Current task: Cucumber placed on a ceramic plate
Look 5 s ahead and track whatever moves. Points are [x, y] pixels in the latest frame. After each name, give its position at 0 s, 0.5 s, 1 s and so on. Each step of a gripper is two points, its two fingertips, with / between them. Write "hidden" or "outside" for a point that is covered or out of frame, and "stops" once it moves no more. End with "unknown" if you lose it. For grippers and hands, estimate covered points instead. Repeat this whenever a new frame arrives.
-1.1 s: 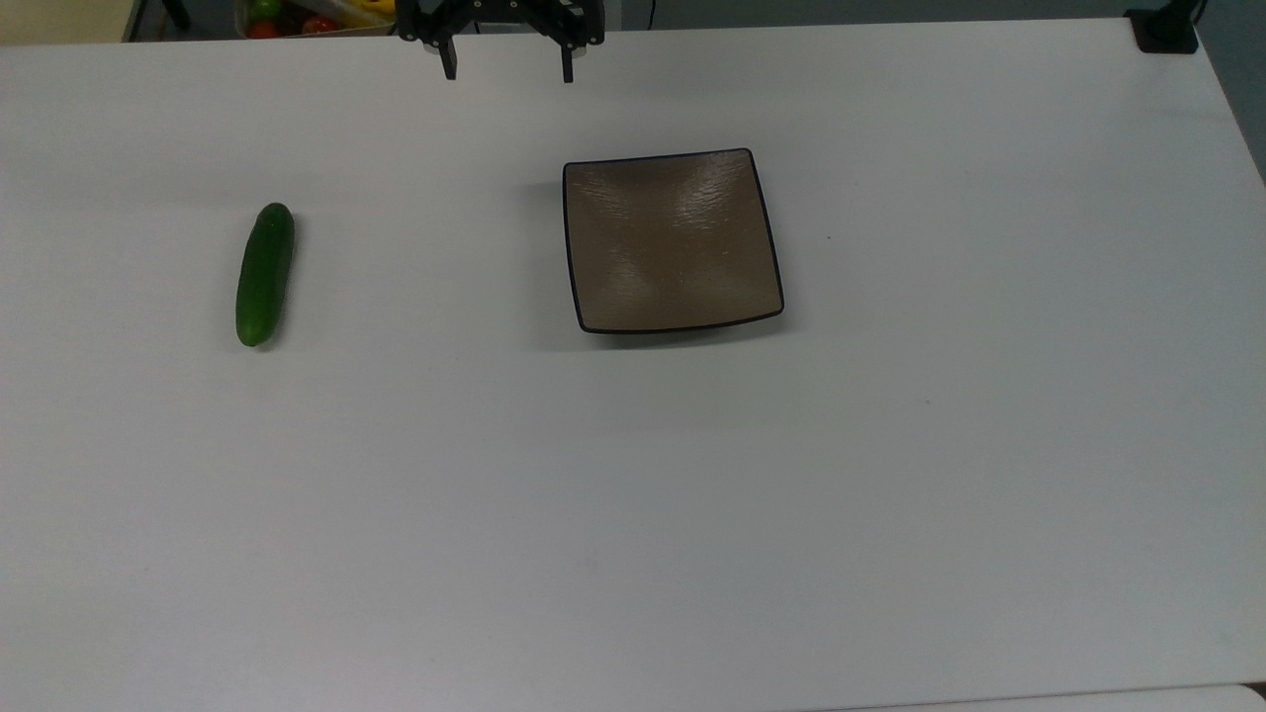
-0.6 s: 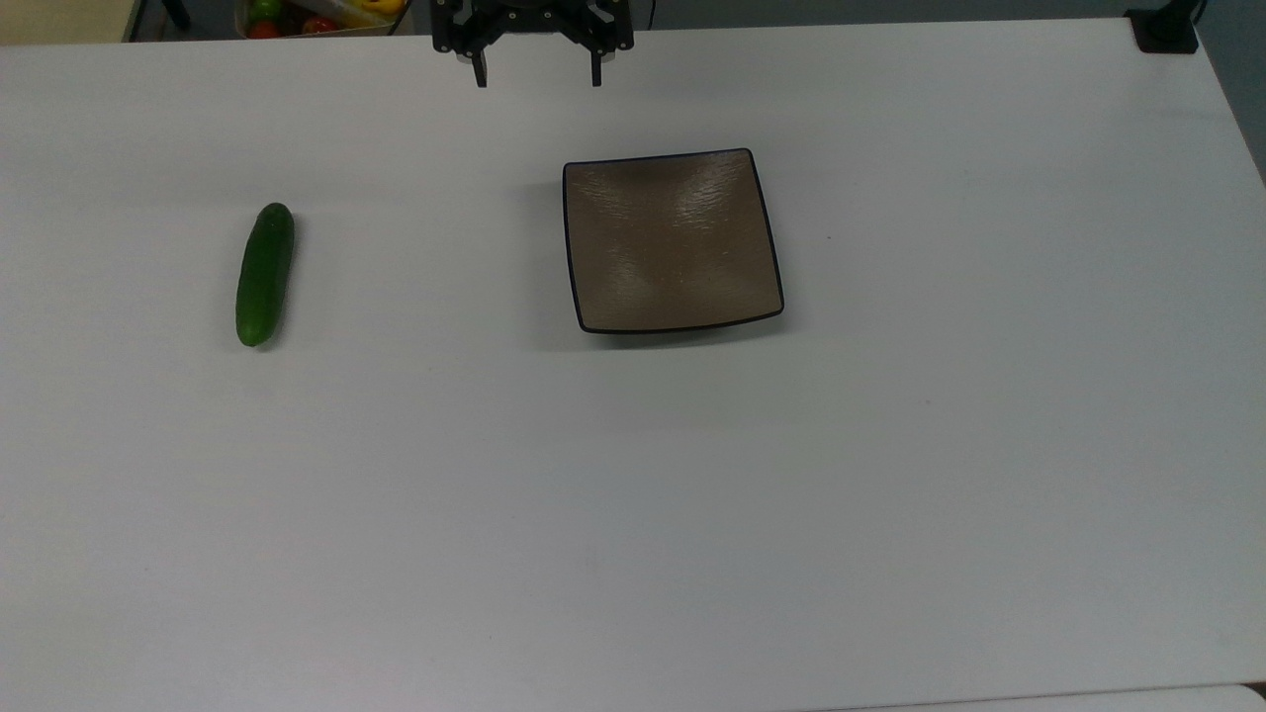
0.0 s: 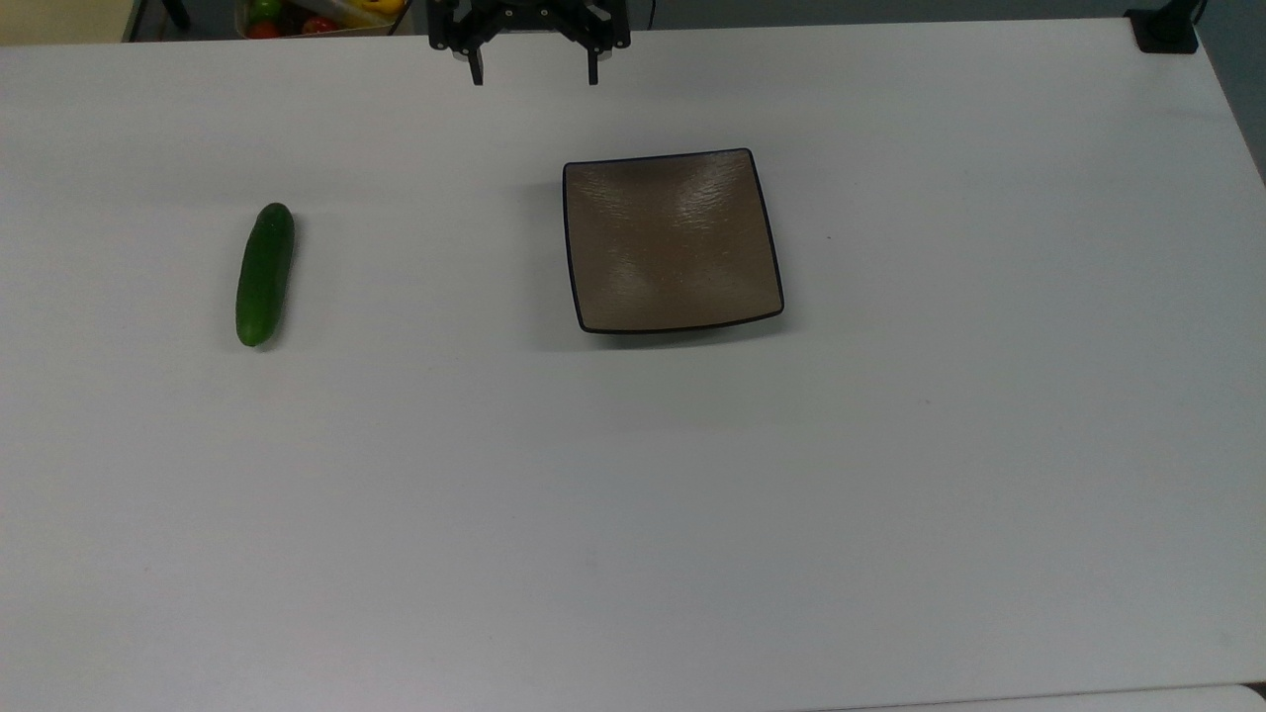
green cucumber: [265, 275] [265, 275] [265, 275] [265, 275] [265, 275] [265, 275] [265, 275] [259, 276] [246, 277] [238, 276] [256, 273]
gripper: [483, 75]/[587, 75] [424, 72]/[529, 78] [356, 89]/[461, 98] [322, 117]/[421, 131] [226, 171]/[321, 194] [198, 203]/[289, 226] [205, 227]/[294, 247] [210, 247]/[290, 263] [230, 255]/[268, 262] [218, 255]/[257, 263] [237, 254]/[279, 262]

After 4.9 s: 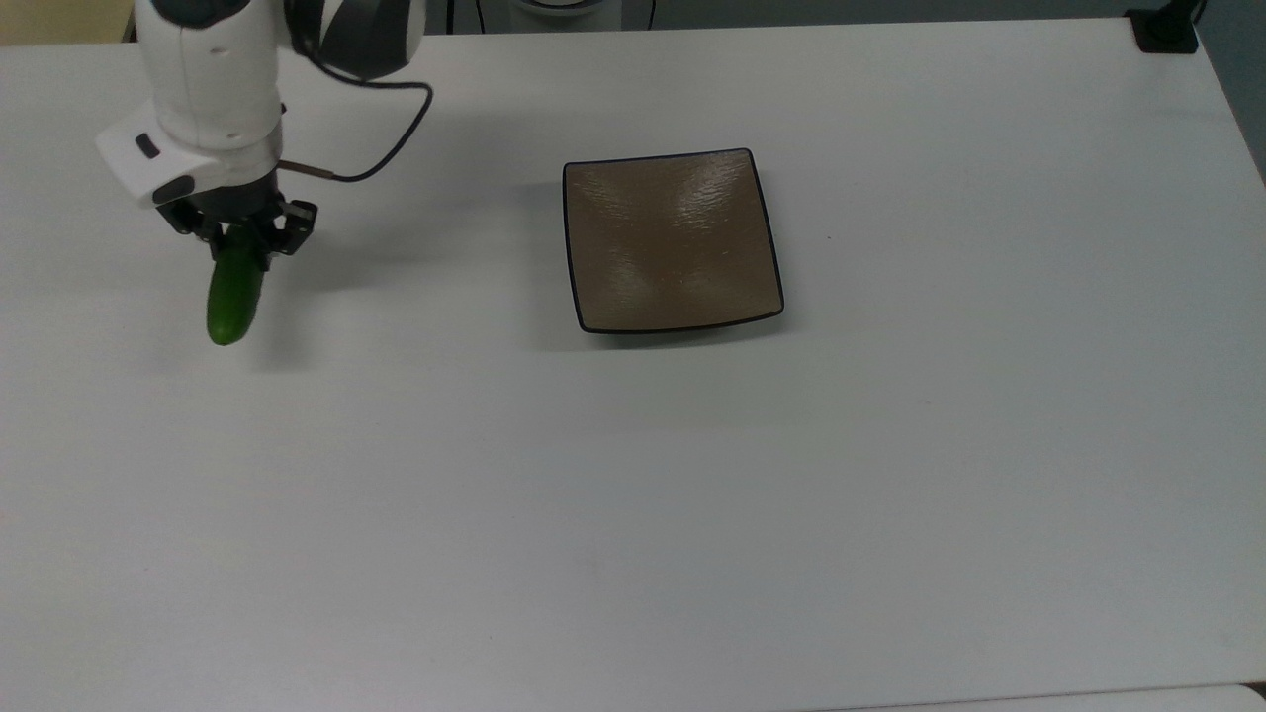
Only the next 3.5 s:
green cucumber: [239, 273] [351, 271] [493, 258] [594, 242] [658, 253] stops
gripper: [224, 252]/[265, 261] [318, 260]/[360, 268] [493, 235]/[533, 239] [578, 220]/[618, 222] [582, 218]/[661, 222] [553, 191]/[644, 200] [436, 83]/[537, 89] [433, 69]/[535, 70]

